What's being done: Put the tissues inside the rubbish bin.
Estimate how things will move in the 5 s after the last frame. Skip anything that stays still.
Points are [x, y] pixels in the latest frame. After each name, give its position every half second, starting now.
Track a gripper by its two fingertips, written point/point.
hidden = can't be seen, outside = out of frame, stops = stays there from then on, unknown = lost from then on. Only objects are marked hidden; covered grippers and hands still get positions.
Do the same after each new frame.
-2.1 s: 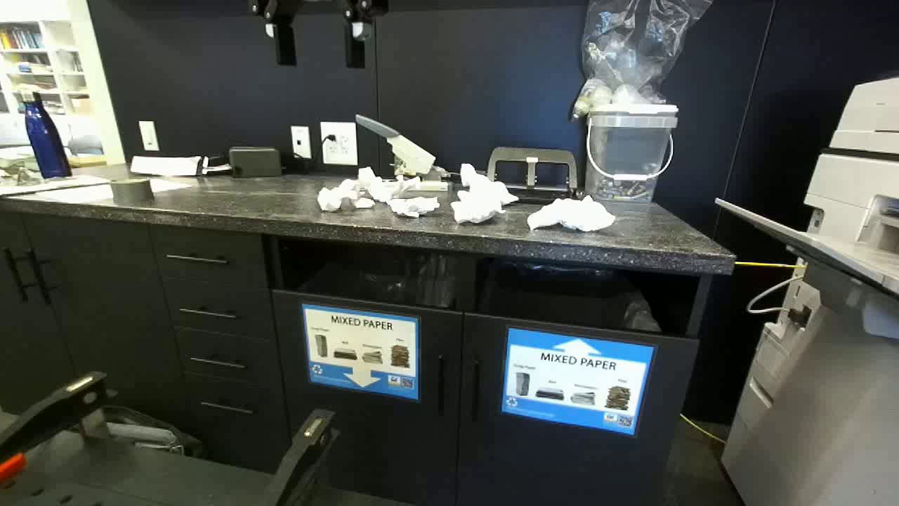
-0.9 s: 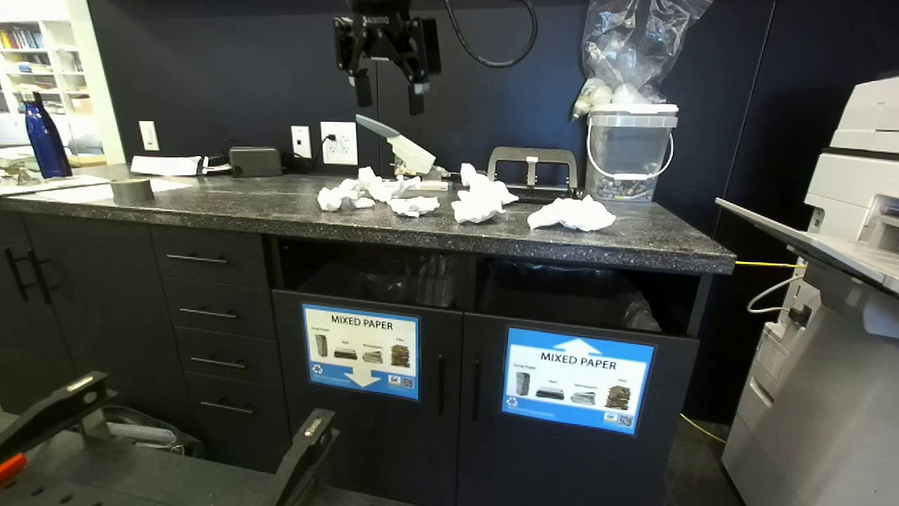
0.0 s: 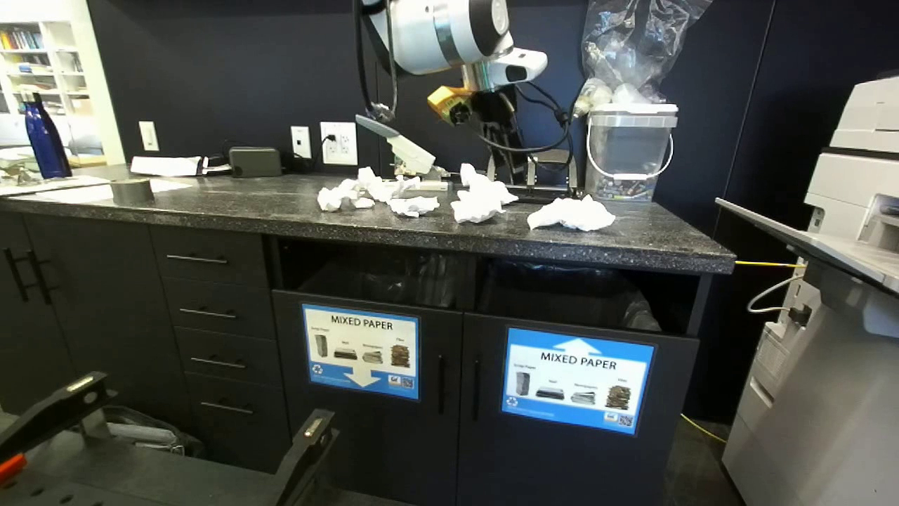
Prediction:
crumpled white tissue: [570, 215] [570, 215] [570, 215] [571, 215] [570, 213] [567, 209] [572, 208] [569, 221] [572, 247] [566, 323] [556, 321]
gripper: [519, 181]/[501, 166] [552, 196]/[542, 180] [571, 207]/[565, 192] [579, 222]/[574, 207] [575, 222]/[573, 214] [572, 219]/[569, 217] [576, 215]/[571, 215] [574, 231]/[566, 231] [576, 262]/[567, 262] [561, 333]/[552, 333] [521, 336]/[513, 336]

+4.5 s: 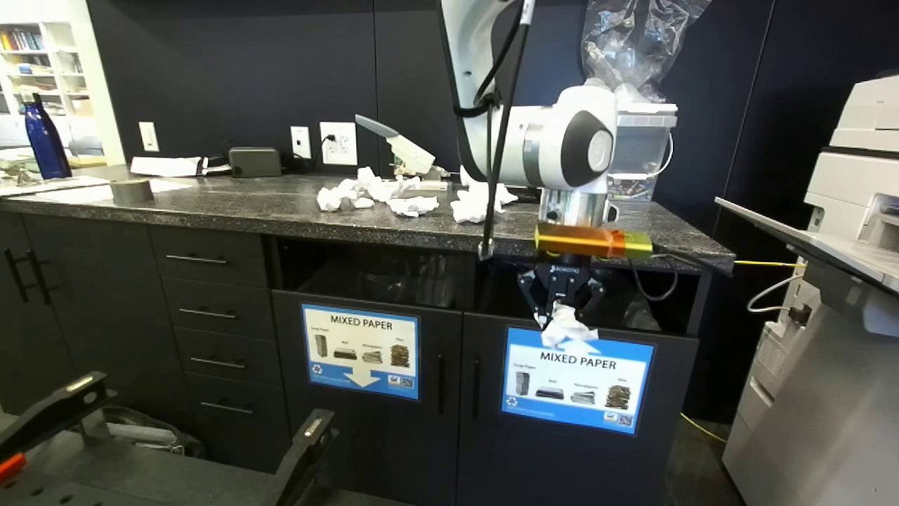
crumpled white tissue: [566, 327] [555, 320] [544, 313] [537, 308] hidden hidden hidden hidden hidden hidden hidden
gripper: [558, 338]/[549, 337] [519, 333]/[511, 333] [511, 311]/[504, 312] [532, 304]/[525, 304] [542, 300]/[535, 299] [541, 299]/[534, 297] [544, 301]/[516, 297] [555, 305]/[515, 304] [573, 301]/[532, 303] [614, 301]/[567, 301] [587, 258]/[536, 258]

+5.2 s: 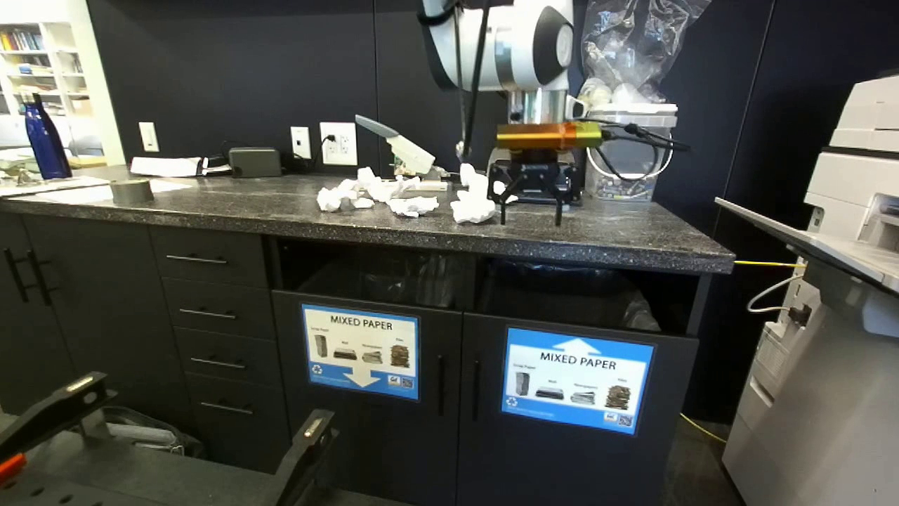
small crumpled white tissue: [476, 205] [476, 205] [476, 205] [476, 205] [477, 206] [483, 208] [490, 209] [488, 208] [494, 207] [504, 218] [508, 240]
gripper: [557, 222]/[507, 223] [466, 146]/[419, 149] [454, 156]/[413, 162] [478, 176]/[441, 185] [498, 193]/[464, 203] [504, 209]/[471, 217] [501, 215]/[483, 219] [496, 215]/[491, 216] [505, 212]/[499, 213] [517, 225]/[510, 226] [519, 242]/[513, 242]

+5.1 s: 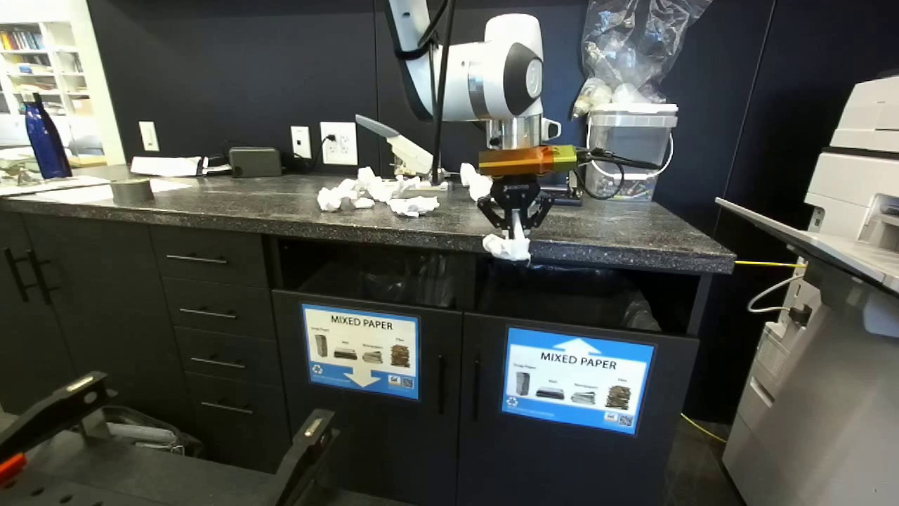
small crumpled white tissue: [508, 243] [512, 275] [515, 306] [517, 327] hidden hidden hidden hidden hidden hidden hidden
gripper: [520, 247]/[514, 247] [515, 279]/[508, 279] [517, 295]/[511, 296] [519, 308]/[513, 308] [534, 295]/[529, 293] [537, 289]/[533, 287] [528, 286]/[524, 283] [532, 300]/[511, 288] [551, 297]/[518, 275] [546, 307]/[510, 292] [565, 297]/[523, 291]

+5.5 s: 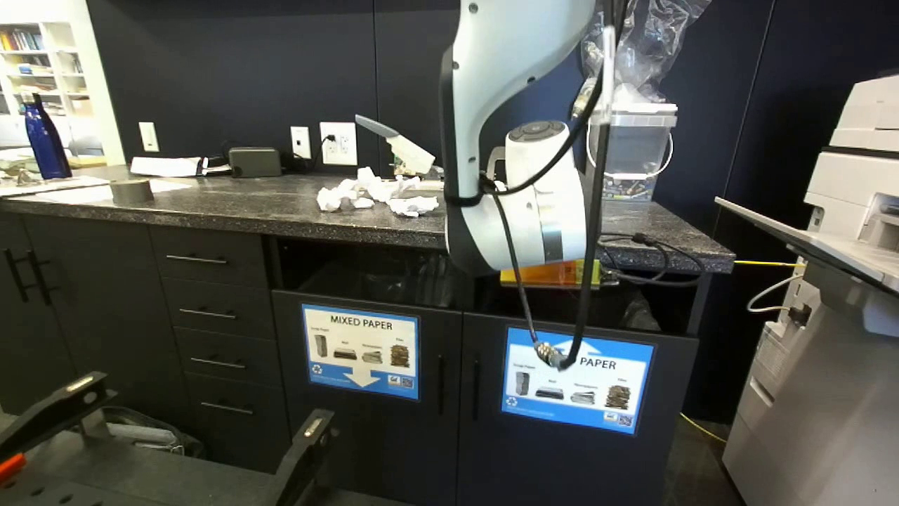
crumpled white tissue: [486, 188] [486, 188] [486, 188] [486, 188] [486, 188] [486, 188] [487, 189] [492, 191] [496, 193] [497, 195] [503, 199]
gripper: [573, 291]/[526, 290] [526, 220]/[479, 224] [459, 146]/[417, 150] [455, 151]/[418, 159] [476, 168]/[442, 178] [488, 171]/[456, 184] [500, 177]/[469, 190] [505, 183]/[478, 189] [501, 184]/[493, 186] [494, 197]/[490, 197] [497, 196]/[494, 198]

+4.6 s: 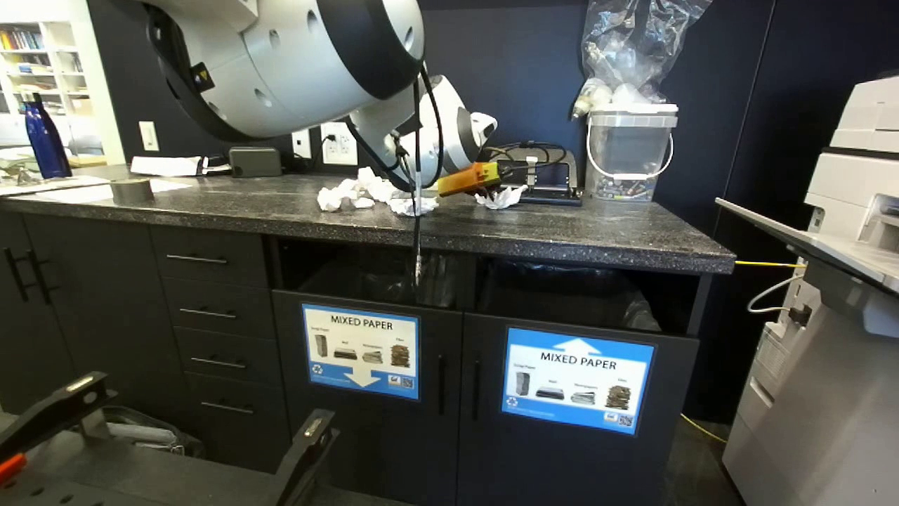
crumpled white tissue: [496, 195] [503, 200] [489, 202] [496, 207] [509, 216] [520, 236] [523, 275] [526, 312] [506, 304] [508, 305] hidden
gripper: [494, 198]/[490, 198] [496, 196]/[493, 197] [483, 196]/[480, 197] [490, 196]/[487, 197] [510, 214]/[505, 214] [525, 221]/[521, 221] [529, 247]/[524, 247] [532, 307]/[527, 307] [508, 295]/[503, 295] [506, 304]/[501, 303] [515, 294]/[511, 293]

